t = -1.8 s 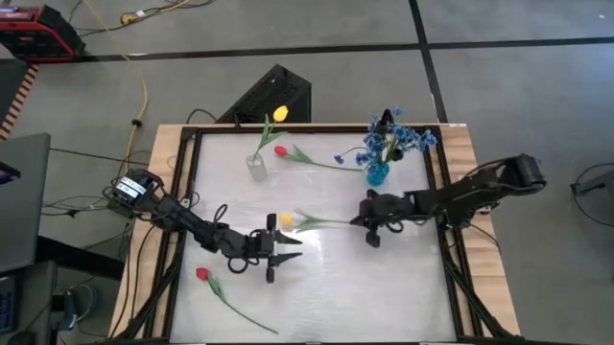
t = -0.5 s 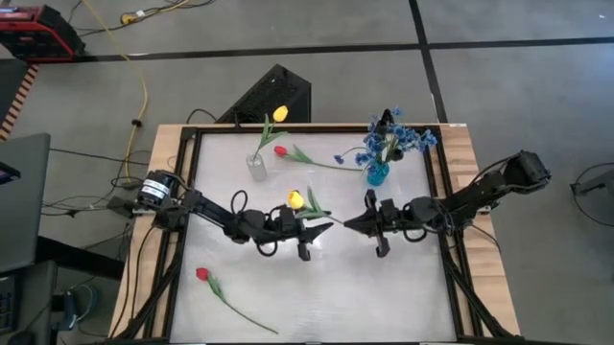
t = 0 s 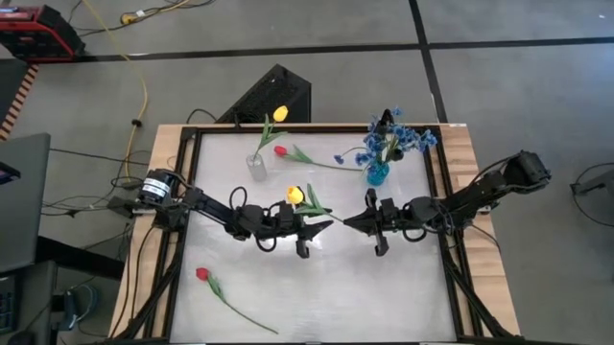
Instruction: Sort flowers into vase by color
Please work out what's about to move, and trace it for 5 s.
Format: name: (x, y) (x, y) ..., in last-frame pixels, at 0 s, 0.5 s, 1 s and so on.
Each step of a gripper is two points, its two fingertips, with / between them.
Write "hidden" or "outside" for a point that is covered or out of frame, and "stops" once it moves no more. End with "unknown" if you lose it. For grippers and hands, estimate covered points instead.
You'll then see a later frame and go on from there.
yellow tulip: (310, 203) (310, 201) (309, 199) (275, 171) (248, 145) (242, 128) (240, 124) (245, 132) (251, 138) (255, 142) (257, 144)
robot's left gripper: (331, 212)/(333, 221) (330, 205)/(331, 214) (330, 210)/(330, 210) (309, 192)/(309, 192) (247, 149)/(247, 149) (244, 136)/(244, 136) (244, 134)/(244, 134) (245, 143)/(245, 143) (248, 157)/(253, 161) (241, 171)/(246, 176) (245, 252)/(246, 260)
robot's right gripper: (344, 222)/(344, 222) (344, 222)/(344, 222) (344, 224)/(344, 219) (344, 232)/(342, 217) (342, 228)/(341, 214) (342, 230)/(341, 216) (341, 226)/(341, 211) (341, 226)/(341, 212) (341, 226)/(341, 212) (343, 234)/(342, 220) (344, 238)/(342, 223)

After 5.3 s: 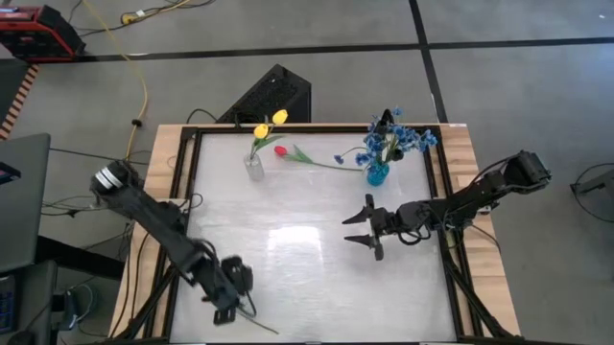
red tulip: (223, 296) (223, 296) (221, 299) hidden (270, 257) (272, 260) (274, 275) (296, 247) (303, 219) (298, 219) (297, 222)
robot's left gripper: (245, 294)/(244, 303) (231, 303)/(229, 311) (227, 302)/(226, 303) (262, 237)/(262, 237) (287, 248)/(287, 248) (292, 251)/(292, 251) (293, 250)/(293, 251) (297, 217)/(299, 223) (314, 223)/(315, 229) (320, 216)/(320, 230) (321, 222)/(321, 223)
robot's right gripper: (344, 238)/(342, 223) (343, 233)/(341, 219) (343, 235)/(342, 220) (340, 244)/(337, 228) (311, 242)/(310, 229) (305, 240)/(303, 232) (307, 246)/(307, 245) (323, 258)/(322, 257) (326, 229)/(326, 228) stops

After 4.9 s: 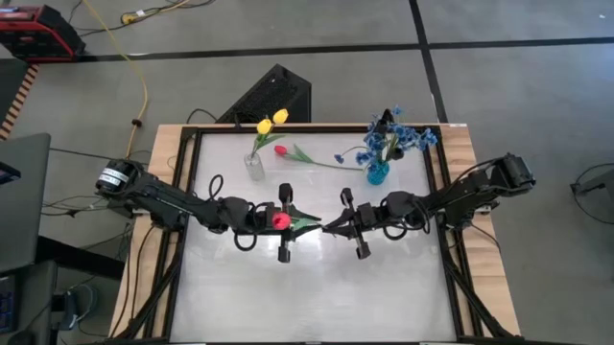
red tulip: (298, 223) (291, 215) (236, 158) (222, 135) (229, 133) (243, 137) (252, 144) stops
robot's left gripper: (321, 219)/(321, 225) (314, 212)/(314, 212) (247, 150)/(247, 150) (233, 134)/(233, 134) (235, 131)/(235, 131) (247, 140)/(248, 141) (245, 152)/(251, 157) (251, 181)/(256, 186) (254, 192)/(259, 198) stops
robot's right gripper: (323, 229)/(322, 228) (327, 238)/(323, 223) (335, 245)/(330, 228) (336, 247)/(331, 230) (336, 246)/(331, 229) (337, 247)/(332, 231) (338, 247)/(333, 230) (316, 229)/(316, 214) (299, 187)/(304, 174) (302, 168)/(308, 157) (312, 165)/(317, 156)

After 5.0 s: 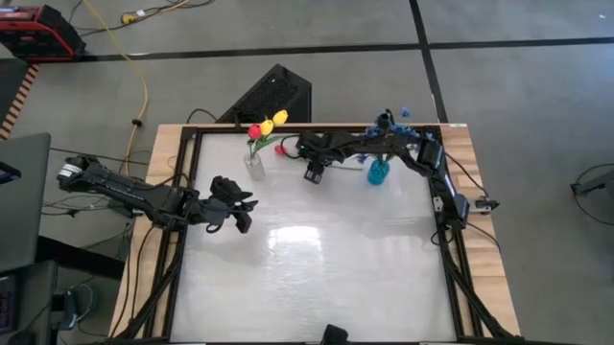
red tulip: (307, 159) (307, 159) (312, 168) (319, 191) (299, 223) (297, 224) (296, 221) (296, 216) (293, 212) (267, 187) (236, 157)
robot's left gripper: (253, 195)/(258, 201) (253, 197)/(258, 204) (253, 197)/(257, 203) (252, 205)/(256, 212) (258, 229)/(262, 236) (306, 234)/(308, 242) (316, 244)/(316, 253) (319, 238)/(319, 246) (313, 232)/(313, 233) (308, 223)/(308, 223) (258, 173)/(258, 173)
robot's right gripper: (312, 165)/(317, 156) (321, 168)/(323, 163) (319, 173)/(319, 173) (331, 192)/(331, 192) (320, 229)/(320, 229) (309, 238)/(309, 238) (308, 236)/(307, 236) (306, 230)/(306, 230) (307, 229)/(306, 228) (308, 231)/(306, 222) (315, 238)/(312, 226)

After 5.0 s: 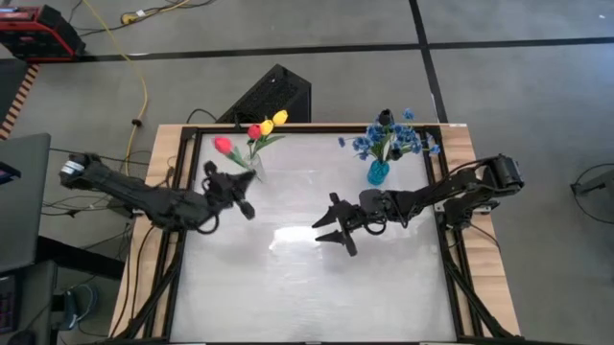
red tulip: (236, 157) (235, 144) (234, 131) (234, 123) (238, 132) (242, 136) (248, 133) stops
robot's left gripper: (258, 173)/(258, 173) (240, 148)/(240, 148) (244, 139)/(244, 139) (247, 145)/(247, 145) (247, 153)/(247, 154) (245, 154)/(250, 157) (247, 170)/(251, 173) (252, 198)/(255, 204) (254, 202)/(256, 207) (246, 189)/(246, 189) (241, 192)/(241, 192)
robot's right gripper: (315, 238)/(312, 226) (316, 239)/(313, 227) (317, 240)/(314, 228) (318, 241)/(315, 229) (318, 242)/(315, 230) (319, 243)/(317, 231) (332, 240)/(329, 228) (342, 246)/(340, 232) (345, 231)/(344, 227) (358, 205)/(358, 205) (370, 197)/(370, 197)

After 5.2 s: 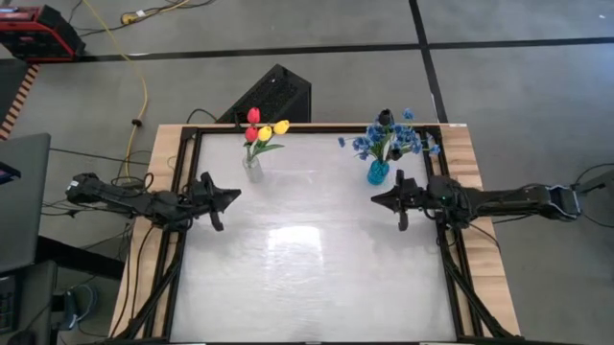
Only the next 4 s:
robot's left gripper: (241, 192)/(241, 192) (242, 195)/(242, 195) (243, 201)/(243, 201) stops
robot's right gripper: (371, 198)/(371, 198) (374, 197)/(374, 196) (381, 195)/(381, 195) (386, 188)/(386, 187) stops

